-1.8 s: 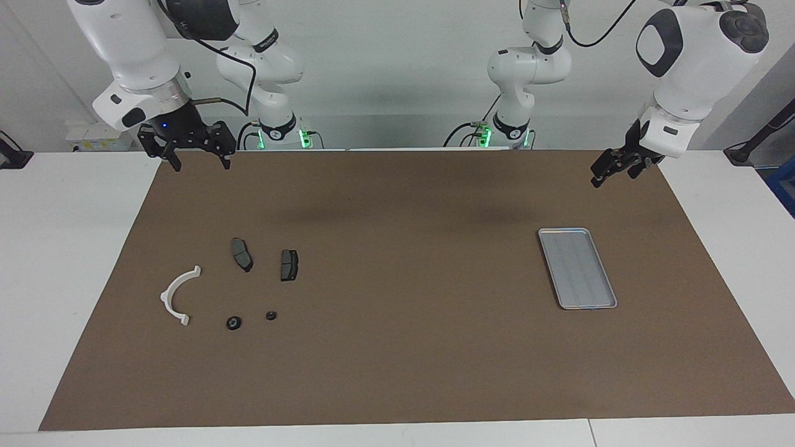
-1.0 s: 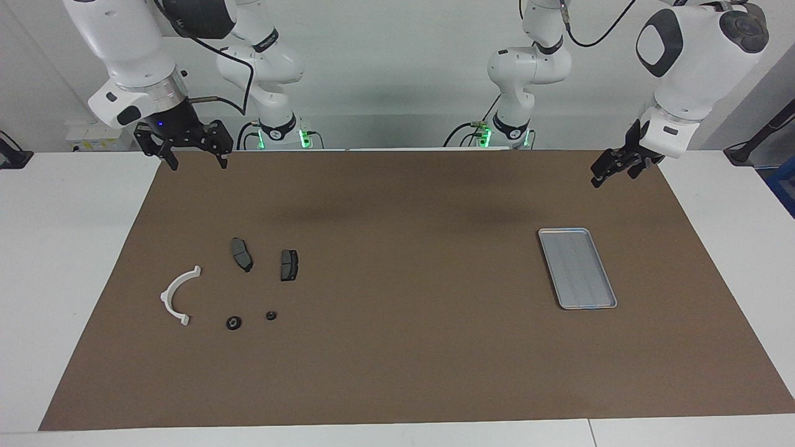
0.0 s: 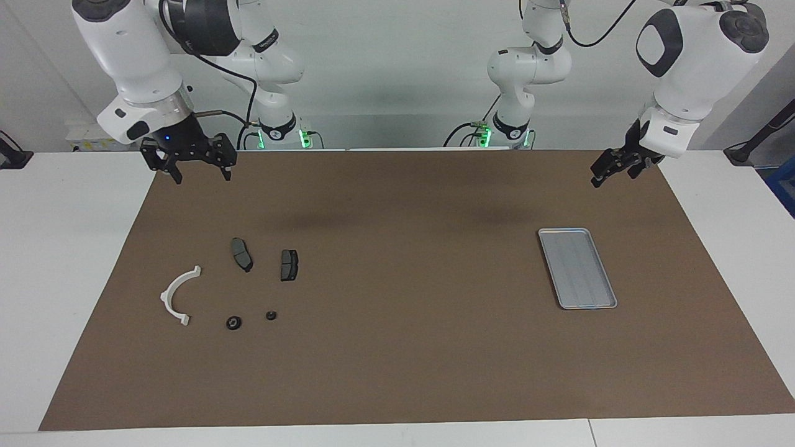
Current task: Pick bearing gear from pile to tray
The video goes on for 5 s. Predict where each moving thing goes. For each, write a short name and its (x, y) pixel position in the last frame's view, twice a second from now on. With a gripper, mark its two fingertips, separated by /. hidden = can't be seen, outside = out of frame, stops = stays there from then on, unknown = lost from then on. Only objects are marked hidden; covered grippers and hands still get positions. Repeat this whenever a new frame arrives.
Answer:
small black bearing gear: (271, 315) (271, 315) (271, 315) (271, 315) (271, 315) (270, 316) (270, 317) (265, 285) (330, 220) (410, 188) (430, 205)
robot's right gripper: (185, 188)/(229, 185) (222, 247)/(263, 244) (248, 288)/(285, 287) (250, 312)/(286, 311) (254, 316)/(281, 316) (257, 318)/(274, 319) (260, 319)/(269, 320) (256, 297)/(266, 298) (312, 215)/(323, 215) (406, 187)/(415, 190) (428, 222)/(436, 226)

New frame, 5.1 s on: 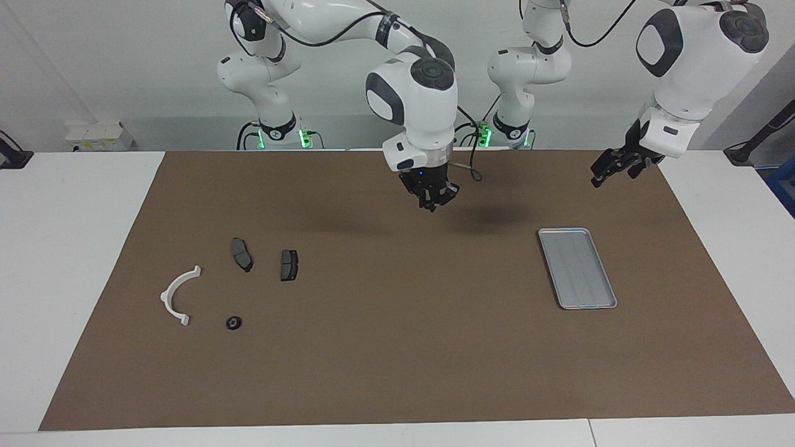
small black bearing gear: (432, 207) (440, 243) (439, 248) (437, 248) (437, 248) (437, 248) (437, 248) (437, 248) (437, 248) (440, 249) (483, 238)
robot's left gripper: (598, 184)/(632, 174) (591, 184)/(626, 175) (592, 184)/(626, 175) (589, 187)/(621, 175) (508, 221)/(534, 204) (445, 253)/(465, 233) (438, 259)/(457, 239) (432, 256)/(450, 238) (434, 256)/(447, 243) (438, 252)/(443, 247) (478, 244)/(483, 239)
robot's right gripper: (430, 225)/(438, 229) (437, 248)/(444, 251) (432, 249)/(444, 254) (398, 244)/(430, 258) (295, 254)/(337, 254) (201, 281)/(244, 275) (205, 306)/(245, 300) (211, 320)/(248, 314) (215, 322)/(249, 318) (224, 322)/(239, 321) (225, 322)/(239, 320)

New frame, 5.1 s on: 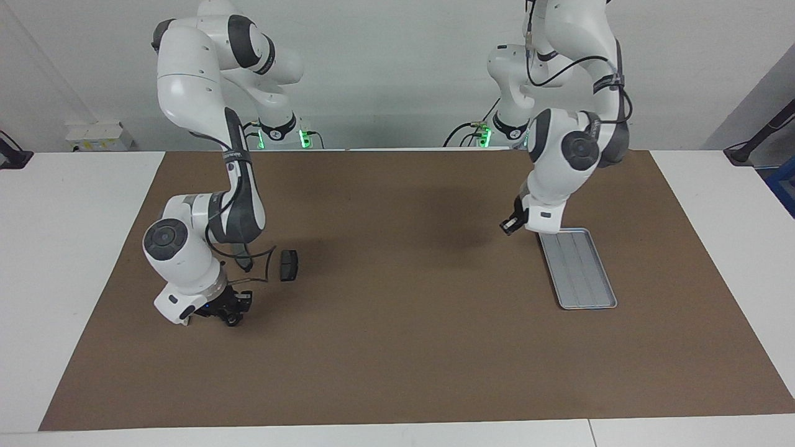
small black bearing gear: (508, 231) (559, 230) (568, 236) (566, 238) stops
larger black bearing gear: (232, 320) (241, 274) (354, 192) (405, 191) (430, 238) (433, 250) (432, 252) (432, 252) (432, 252) (432, 252) hidden
robot's left gripper: (504, 234)/(510, 230) (566, 231)/(573, 229) (569, 236)/(575, 234) (567, 239)/(573, 237) (565, 242)/(571, 240) (559, 244)/(579, 236) (551, 246)/(576, 234) (505, 255)/(528, 238) (448, 276)/(469, 257) (427, 274)/(448, 255) (427, 274)/(449, 254)
robot's right gripper: (226, 319)/(239, 317) (237, 260)/(253, 258) (347, 186)/(362, 188) (409, 202)/(421, 207) (427, 236)/(438, 241) (430, 248)/(441, 254) (408, 255)/(434, 269) (313, 262)/(352, 267) (208, 261)/(251, 258) (207, 248)/(252, 245) (171, 200)/(220, 197)

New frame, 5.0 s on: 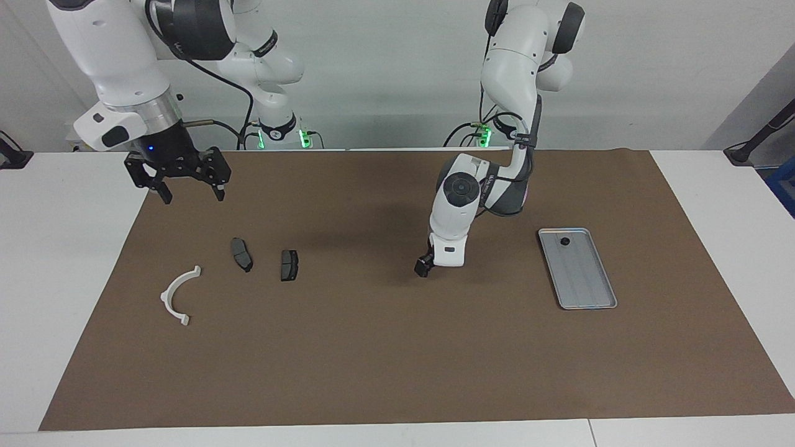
larger black bearing gear: hidden hidden hidden hidden hidden hidden hidden (430, 253) (443, 251) (522, 251) (574, 257)
robot's left gripper: (427, 274)/(449, 254) (427, 274)/(448, 254) (425, 271)/(445, 253) (429, 267)/(442, 254) (429, 264)/(441, 254) (429, 263)/(440, 253) (425, 262)/(444, 244) (425, 257)/(438, 246) (430, 256)/(438, 249) (512, 249)/(520, 241) (570, 260)/(578, 254)
robot's right gripper: (171, 201)/(220, 198) (175, 177)/(222, 175) (179, 178)/(225, 176) (178, 177)/(224, 175) (175, 169)/(221, 167) (177, 163)/(225, 161) (179, 162)/(226, 159) (180, 170)/(228, 167) (185, 172)/(234, 168) (185, 171)/(234, 168) (176, 169)/(225, 166)

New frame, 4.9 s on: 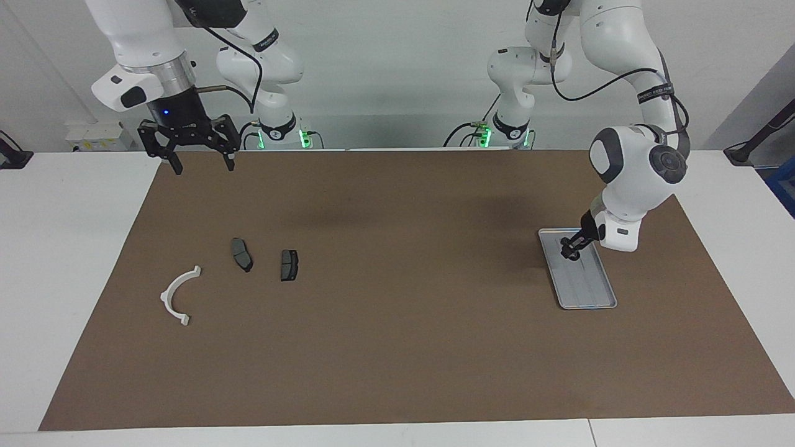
larger black bearing gear: (573, 255) (582, 272) stops
robot's left gripper: (570, 257)/(578, 251) (579, 271)/(587, 265) (575, 275)/(583, 269) (575, 274)/(592, 262) (627, 212)/(648, 195) (638, 177)/(670, 166) (631, 182)/(666, 173) (631, 176)/(668, 169) (631, 171)/(669, 165) stops

